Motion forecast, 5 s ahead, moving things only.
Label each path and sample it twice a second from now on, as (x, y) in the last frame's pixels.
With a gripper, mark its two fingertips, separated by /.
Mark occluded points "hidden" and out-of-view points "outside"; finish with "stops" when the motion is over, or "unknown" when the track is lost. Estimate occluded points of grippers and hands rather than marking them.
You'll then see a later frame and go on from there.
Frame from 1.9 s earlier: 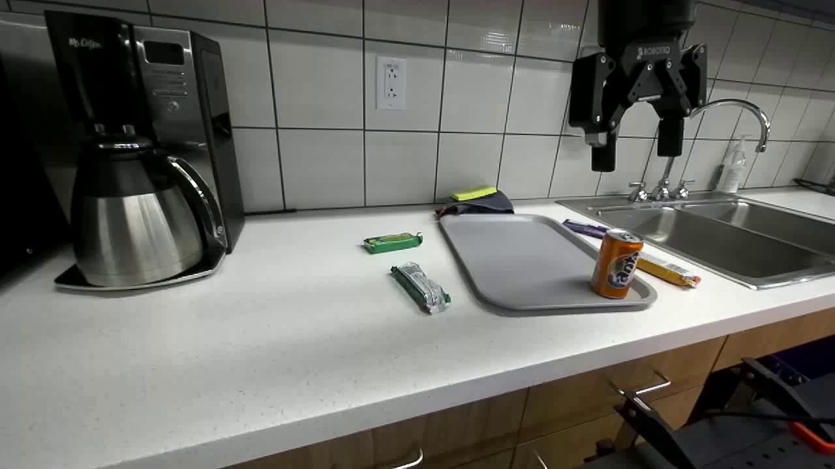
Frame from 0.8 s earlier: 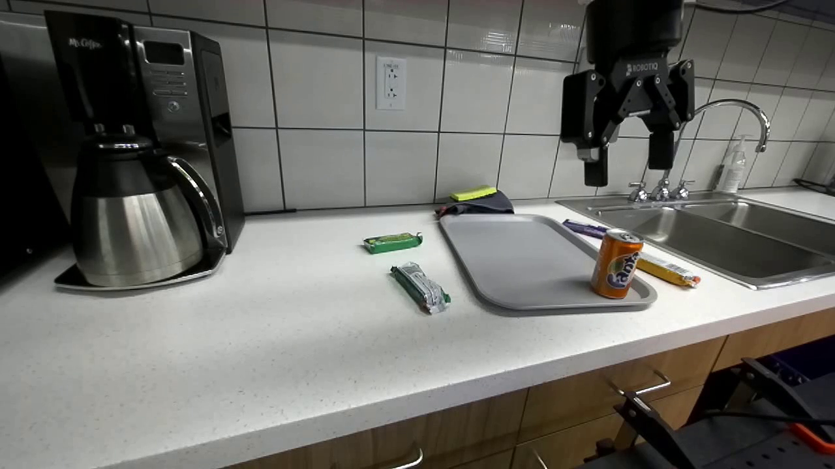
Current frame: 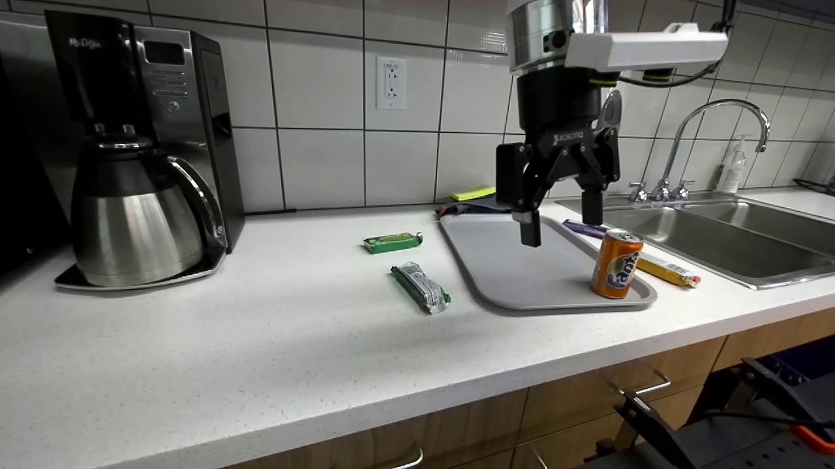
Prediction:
silver and green snack bar: (420, 288) (420, 288) (420, 288) (420, 288) (420, 288) (420, 288) (422, 288) (423, 287) (425, 287) (433, 269) (443, 249)
gripper: (587, 224)/(534, 244) (538, 245)/(480, 262) (488, 264)/(428, 276) (456, 277)/(399, 289) (441, 281)/(386, 291) (446, 273)/(396, 286) (451, 271)/(408, 288) (448, 275)/(414, 289) (441, 282)/(423, 289) (439, 279)/(422, 286) (443, 247)/(425, 253)

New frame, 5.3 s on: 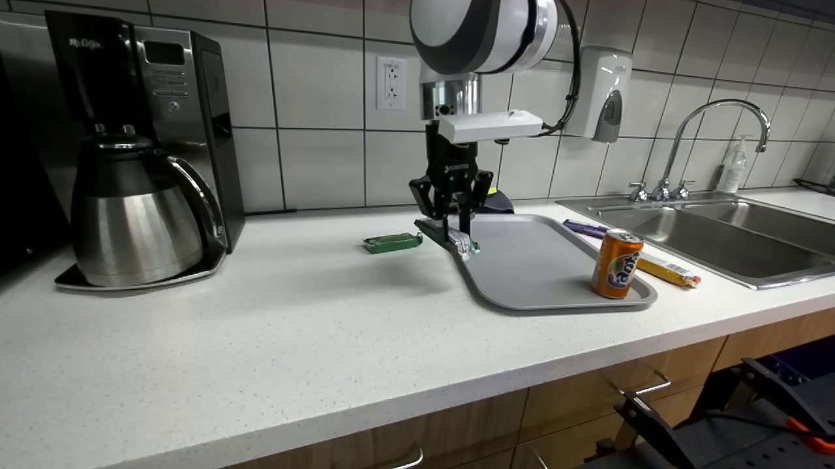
silver and green snack bar: (447, 238) (481, 245) (501, 258) (508, 268) (516, 277) stops
gripper: (463, 235)/(445, 240) (500, 242)/(482, 247) (516, 254)/(497, 258) (526, 262)/(506, 267) (531, 274)/(511, 278) (533, 272)/(504, 278) (530, 250)/(482, 259) (506, 222)/(457, 229) (499, 217)/(450, 223) (499, 217)/(450, 224) (490, 221)/(441, 228)

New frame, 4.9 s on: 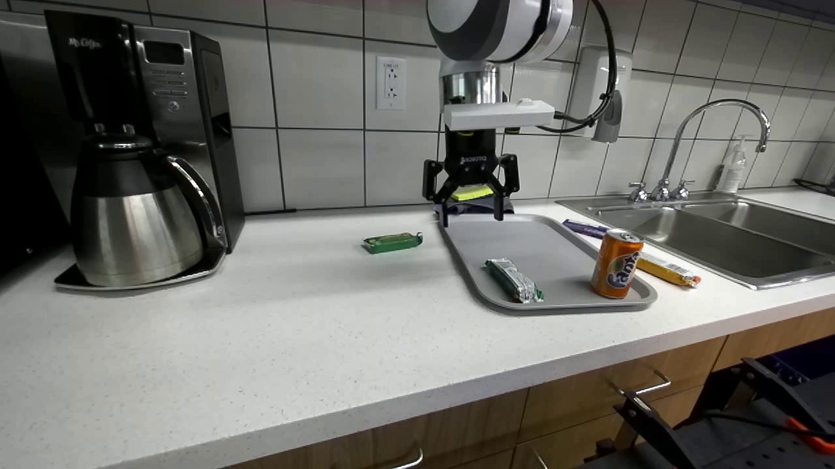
gripper: (495, 220)/(447, 227) (476, 223)/(426, 230) (454, 223)/(404, 226) (441, 233)/(394, 233) (425, 238)/(381, 236) (418, 239)/(377, 233) (412, 241)/(374, 233) (411, 244)/(376, 234) (412, 247)/(377, 236) (408, 249)/(383, 242) (402, 248)/(386, 243)

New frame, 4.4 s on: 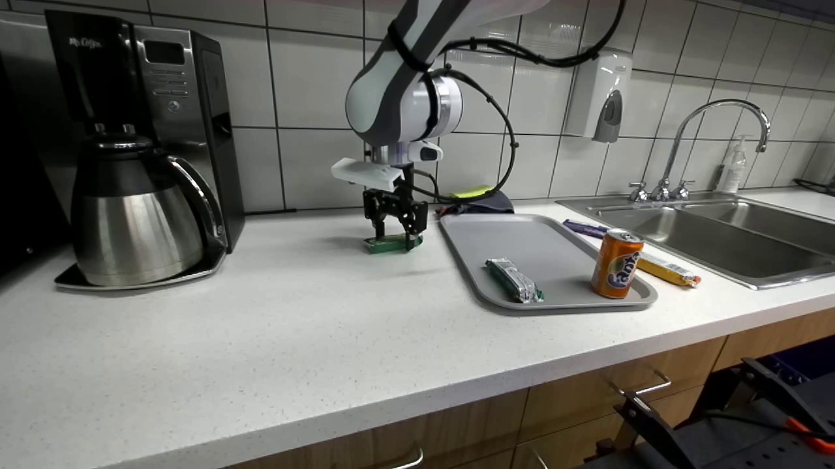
green snack bar: (393, 242) (391, 241) (389, 240) (405, 232) (424, 223) (442, 215) (460, 220) (478, 224) (487, 231) (483, 240) (484, 242)
gripper: (410, 249)/(381, 240) (402, 248)/(387, 243) (400, 246)/(384, 241) (400, 238)/(384, 233) (422, 225)/(404, 220) (457, 221)/(439, 217) (484, 226)/(466, 222) (497, 229)/(480, 225) (500, 238)/(483, 233) (497, 243)/(477, 236) (505, 240)/(468, 230)

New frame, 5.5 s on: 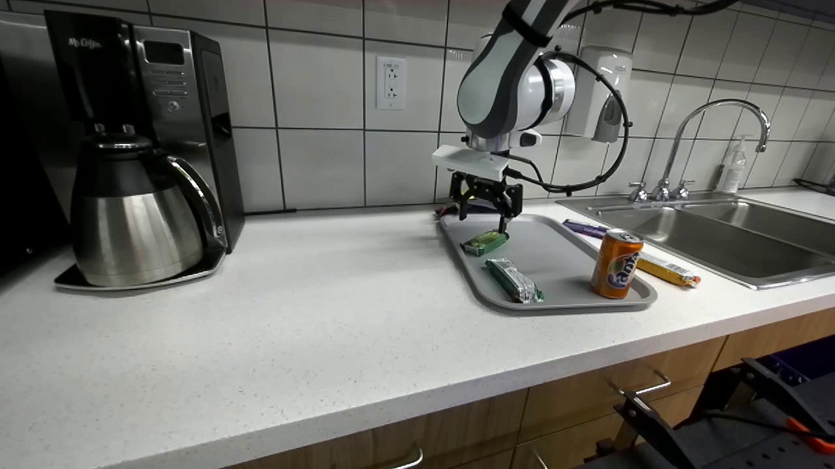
gripper: (501, 231)/(464, 220) (505, 216)/(467, 205) (506, 213)/(468, 202) (506, 214)/(468, 202) (510, 212)/(472, 201) (524, 205)/(488, 193) (543, 198)/(506, 187) (564, 194)/(526, 184) (588, 196)/(548, 187) (629, 187)/(587, 182) (641, 187)/(603, 185)

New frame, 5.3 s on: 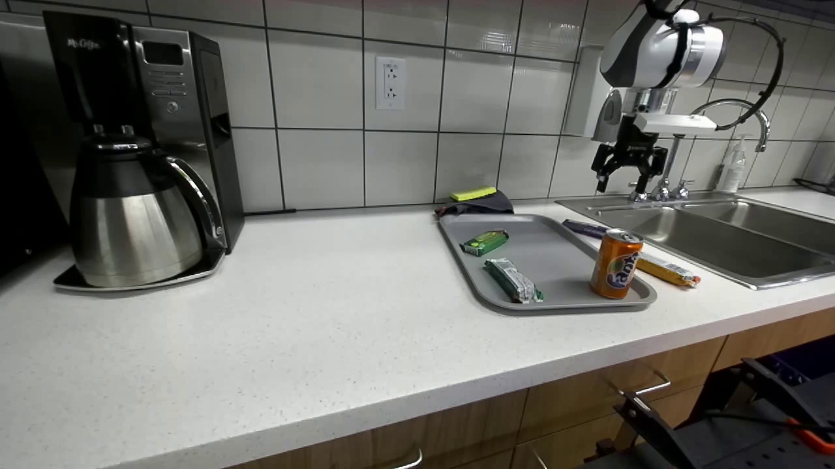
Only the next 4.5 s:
gripper: (638, 192)/(604, 192) (626, 201)/(598, 204) (614, 210)/(590, 215) (614, 209)/(591, 215) (609, 210)/(587, 217) (602, 215)/(583, 223) (603, 225)/(586, 234) (601, 225)/(586, 235) (595, 231)/(588, 236) (593, 227)/(589, 230)

